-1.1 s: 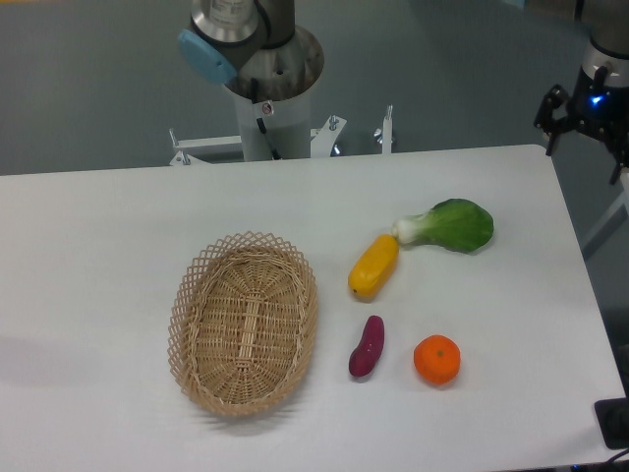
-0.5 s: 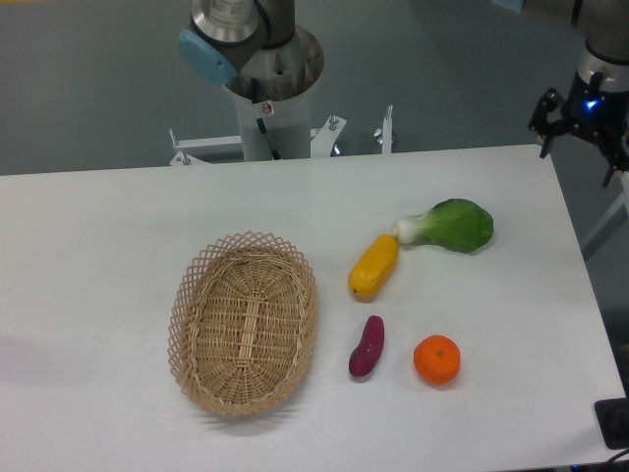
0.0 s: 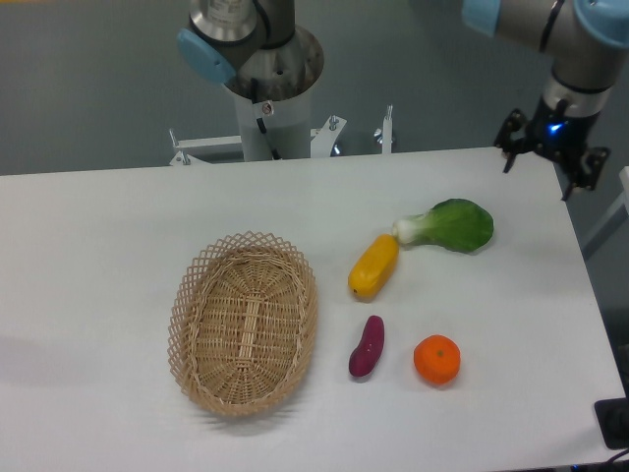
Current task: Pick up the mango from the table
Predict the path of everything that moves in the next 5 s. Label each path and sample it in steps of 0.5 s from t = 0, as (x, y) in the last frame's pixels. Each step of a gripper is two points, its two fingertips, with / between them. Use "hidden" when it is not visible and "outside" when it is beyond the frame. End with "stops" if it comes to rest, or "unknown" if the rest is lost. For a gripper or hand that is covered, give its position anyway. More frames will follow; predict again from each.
yellow mango: (374, 266) (374, 266) (374, 266) (374, 266) (374, 266) (374, 266) (374, 266) (374, 266) (371, 265) (395, 267) (485, 249)
gripper: (567, 195)/(512, 170) (510, 209)/(461, 186) (459, 216)/(413, 194) (416, 231)/(371, 210) (398, 254)/(354, 232) (391, 275)/(348, 252) (385, 280)/(344, 256) (383, 282)/(342, 258) (377, 282)/(352, 266) (398, 286)/(372, 272) (493, 268)/(459, 256)

